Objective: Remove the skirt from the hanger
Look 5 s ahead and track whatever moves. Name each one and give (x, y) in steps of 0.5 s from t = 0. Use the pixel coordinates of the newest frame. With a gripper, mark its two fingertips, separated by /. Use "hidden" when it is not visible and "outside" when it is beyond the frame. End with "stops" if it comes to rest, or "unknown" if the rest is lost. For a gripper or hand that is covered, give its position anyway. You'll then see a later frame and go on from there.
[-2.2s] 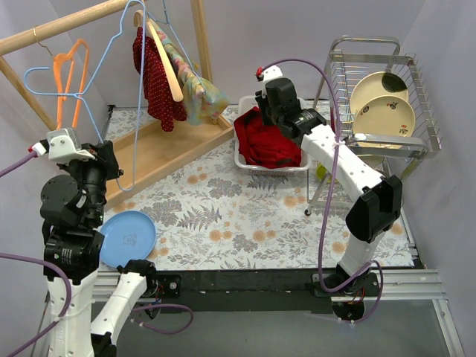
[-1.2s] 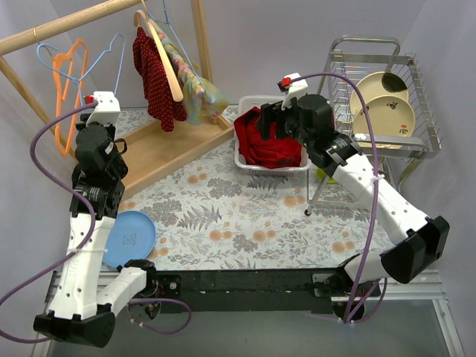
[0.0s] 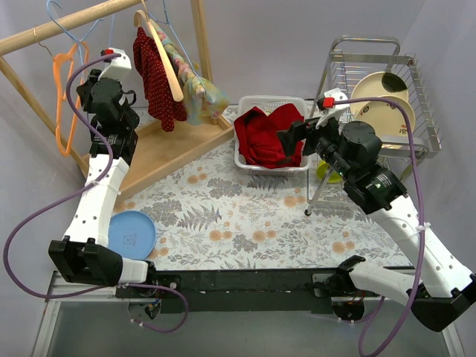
light blue wire hanger: (91, 58) (93, 78) (97, 74) (87, 76) (96, 75) (92, 77) (96, 75) (92, 72) stops
robot's left gripper: (78, 88)/(80, 88) (76, 101)/(102, 103) (99, 106)/(135, 102) (140, 132)/(169, 137) (140, 140)/(168, 145) (138, 139)/(166, 142) (126, 113)/(154, 105) (136, 88)/(159, 80) (157, 75)/(173, 69) (167, 65)/(177, 62) (173, 64)/(177, 63)
robot's right gripper: (278, 131)/(305, 120) (280, 135)/(306, 124) (286, 145)/(312, 136) (262, 125)/(270, 121) (239, 106)/(244, 105) (254, 129)/(258, 128) (258, 140)/(262, 139) (248, 133)/(269, 127) (257, 135)/(279, 126) (259, 141)/(281, 131) (262, 139)/(284, 128)

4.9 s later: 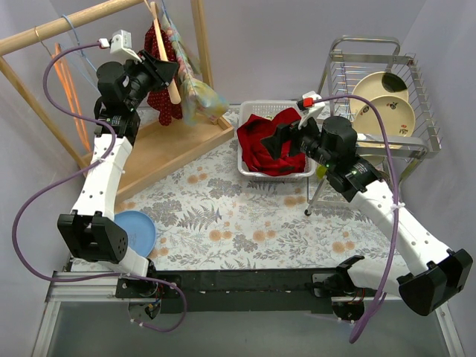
wooden hanger: (162, 47) (161, 46) (155, 44) (150, 42) (144, 43) (139, 60) (155, 88) (162, 109) (160, 118) (144, 117) (124, 113)
red polka-dot skirt: (162, 76) (162, 78) (157, 78) (155, 80) (155, 81) (151, 99) (164, 131) (170, 147) (168, 158) (189, 142) (227, 145)
pastel floral skirt: (193, 82) (194, 82) (190, 85) (188, 85) (186, 82) (187, 83) (183, 79) (184, 77) (173, 76) (177, 76) (178, 80)
robot's left gripper: (173, 65)/(177, 64) (169, 61)/(173, 60) (162, 51)/(166, 50) (150, 47)/(155, 47) (143, 48)/(148, 47) (136, 72)/(141, 72) (142, 112)/(147, 113) (151, 129)/(155, 130) (148, 137)/(152, 138) (132, 137)/(136, 137) (117, 135)/(122, 134)
robot's right gripper: (262, 139)/(284, 128) (265, 141)/(287, 129) (268, 140)/(291, 128) (270, 143)/(293, 131) (271, 141)/(294, 129) (238, 155)/(257, 138) (183, 174)/(201, 152) (152, 174)/(173, 153) (164, 162)/(164, 162) (227, 138)/(227, 138) (268, 94)/(268, 94)

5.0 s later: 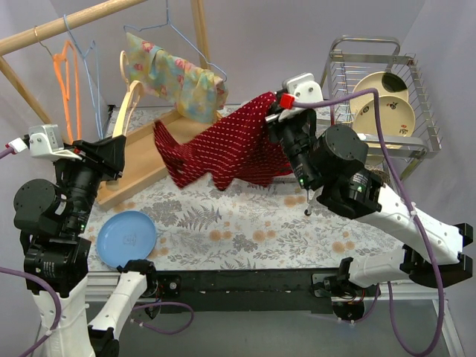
wooden hanger: (124, 113) (119, 110) (118, 108) (119, 107) (118, 105) (114, 103) (113, 103) (115, 105) (116, 105) (117, 105) (119, 90)
red polka-dot skirt: (227, 145) (270, 130) (258, 125) (264, 120) (260, 131) (258, 135) (262, 136) (262, 137) (264, 137) stops
robot's left gripper: (117, 135)/(122, 134) (112, 135)/(117, 135) (109, 134)/(114, 134) (110, 134)/(116, 134) (111, 134)/(116, 133) (108, 132)/(114, 131) (108, 131)/(113, 131) (110, 133)/(115, 132) (110, 133)/(116, 132) (114, 128)/(119, 128) (113, 117)/(118, 116)
robot's right gripper: (268, 94)/(268, 94) (280, 67)/(280, 67) (282, 63)/(282, 63) (293, 40)/(293, 40) (278, 69)/(278, 69) (269, 124)/(269, 124) (279, 134)/(283, 132) (279, 116)/(295, 111) (255, 119)/(260, 117) (267, 145)/(270, 144) (264, 134)/(287, 126)

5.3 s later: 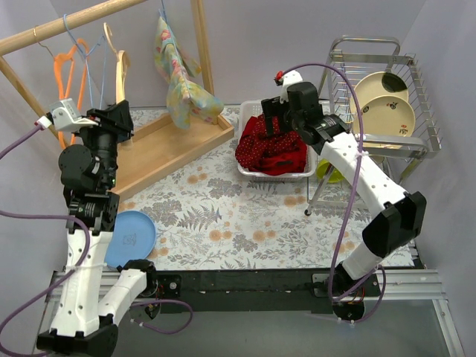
wooden hanger: (120, 80) (109, 61) (111, 56) (113, 59) (107, 62) stops
robot's left gripper: (119, 102)/(124, 100) (109, 79)/(113, 77) (112, 78)/(117, 76) (111, 87)/(139, 76) (135, 83)/(158, 80) (169, 84)/(183, 77) (177, 76)/(185, 72) (187, 70)/(189, 69) (189, 66)/(190, 66) (186, 61)/(187, 61) (181, 77)/(182, 77)
robot's right gripper: (267, 123)/(293, 115) (272, 152)/(296, 144) (278, 155)/(301, 145) (280, 160)/(303, 148) (286, 168)/(307, 155) (284, 174)/(304, 160) (285, 176)/(304, 159) (282, 174)/(301, 158) (281, 174)/(300, 159) (281, 174)/(300, 159) (286, 176)/(305, 160)

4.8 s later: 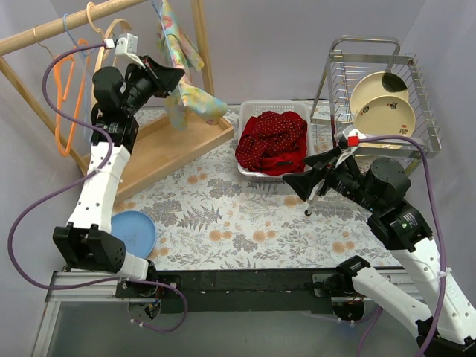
wooden hanger: (106, 61) (109, 61) (110, 63) (114, 63) stops
pastel floral skirt: (187, 78) (190, 103) (212, 139) (210, 156) (214, 163) (225, 158) (255, 149) (273, 119) (300, 94) (269, 100) (273, 108)
light blue wire hanger: (170, 45) (172, 71) (194, 108) (195, 128) (194, 136) (188, 139) (183, 136) (174, 134) (168, 135) stops
robot's left gripper: (182, 70)/(183, 70) (184, 106)/(185, 106) (193, 150)/(193, 151) (194, 169)/(195, 169) (194, 174)/(194, 174) (191, 177)/(191, 177) (186, 175)/(186, 176) (178, 171)/(179, 172) (176, 171)/(177, 171) (178, 174)/(179, 174) (176, 176)/(177, 176)
robot's right gripper: (284, 174)/(303, 159) (288, 177)/(307, 160) (258, 190)/(271, 166) (208, 215)/(220, 186) (205, 208)/(205, 208) (247, 154)/(247, 154) (306, 83)/(306, 83) (298, 45)/(298, 45) (313, 6)/(313, 6) (277, 24)/(277, 24) (301, 54)/(301, 54)

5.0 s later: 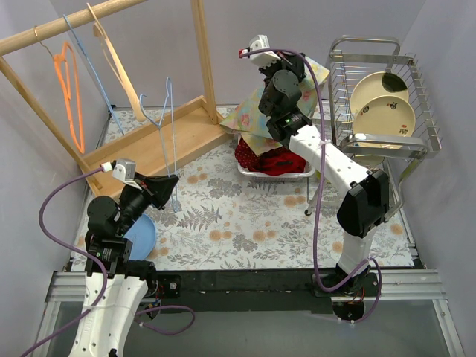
pastel floral skirt: (274, 109) (284, 107) (281, 119) (273, 131) (271, 135) stops
light blue wire hanger: (164, 136) (164, 136) (164, 135) (164, 135) (164, 135) (164, 135) (164, 135) (164, 135) (165, 134) (167, 124) (170, 104)
robot's left gripper: (176, 175)/(177, 176) (176, 176)/(177, 176) (176, 176)/(177, 176) (176, 176)/(177, 176) (175, 175)/(176, 176) (175, 176)/(176, 176) (175, 176)/(176, 176) (175, 176)/(176, 177) (175, 176)/(176, 177) (177, 163)/(178, 163) (178, 128)/(179, 128)
robot's right gripper: (303, 53)/(303, 53) (327, 39)/(327, 39) (279, 72)/(279, 72) (269, 139)/(269, 139) (261, 140)/(274, 136) (276, 119)/(293, 115) (275, 139)/(289, 136) (267, 122)/(285, 117) (255, 131)/(268, 126) (263, 143)/(276, 137) (260, 129)/(287, 119)

